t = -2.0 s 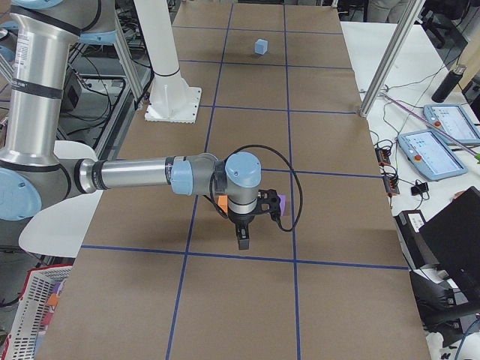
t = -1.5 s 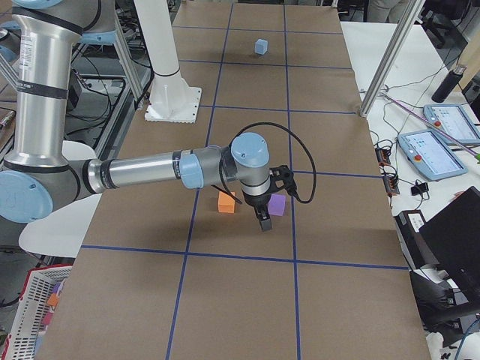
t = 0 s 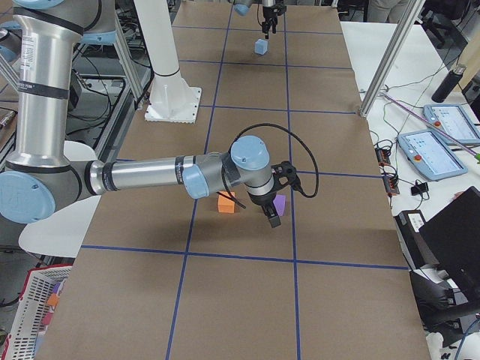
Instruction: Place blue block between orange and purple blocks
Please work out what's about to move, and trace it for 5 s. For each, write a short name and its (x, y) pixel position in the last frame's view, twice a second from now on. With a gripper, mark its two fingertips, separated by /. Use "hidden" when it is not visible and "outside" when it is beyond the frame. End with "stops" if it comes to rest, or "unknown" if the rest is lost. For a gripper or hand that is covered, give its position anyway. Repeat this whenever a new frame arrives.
light blue block: (261, 47) (261, 47) (261, 47) (261, 48) (261, 54) (263, 73) (264, 91) (262, 107) hidden hidden hidden
robot's left gripper: (275, 33)/(268, 38) (272, 36)/(265, 42) (267, 39)/(261, 44) (264, 42)/(258, 48) (264, 45)/(260, 49) (270, 58)/(268, 62) (263, 92)/(263, 99) (264, 102)/(264, 108) (272, 81)/(270, 90) (281, 42)/(276, 50) (287, 5)/(283, 14)
robot's right gripper: (264, 200)/(275, 223) (264, 200)/(274, 223) (264, 200)/(274, 223) (264, 200)/(275, 223) (264, 200)/(275, 223) (264, 200)/(275, 223) (264, 199)/(275, 222) (265, 198)/(275, 220) (270, 166)/(278, 188) (273, 118)/(276, 136) (257, 89)/(257, 102)

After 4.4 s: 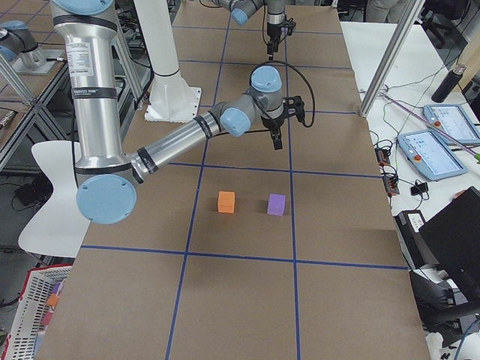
light blue block: hidden hidden (262, 108) (262, 108) (263, 108) (265, 107) (266, 122) (268, 147) (269, 169) (266, 179) (263, 190)
robot's left gripper: (278, 51)/(273, 59) (288, 11)/(284, 20) outside outside outside outside outside stops
robot's right gripper: (274, 128)/(278, 148) (261, 93)/(261, 107) (253, 88)/(254, 100) (258, 98)/(260, 108) (262, 100)/(264, 111) (264, 102)/(265, 109) (272, 105)/(273, 112) (277, 128)/(279, 136) (269, 167)/(270, 176) (261, 183)/(260, 193) (265, 190)/(264, 200)

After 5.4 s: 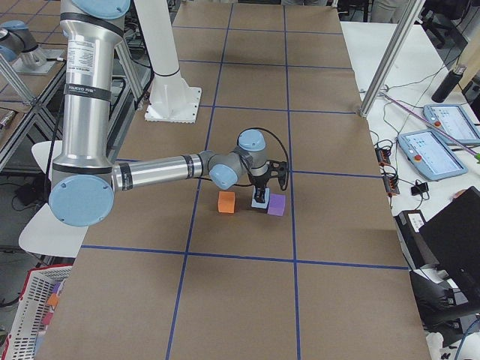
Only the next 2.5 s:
robot's right gripper: (264, 191)/(263, 202) (263, 182)/(261, 201) (270, 188)/(271, 209) (262, 218)/(267, 243) (250, 228)/(253, 255) (247, 230)/(250, 257)

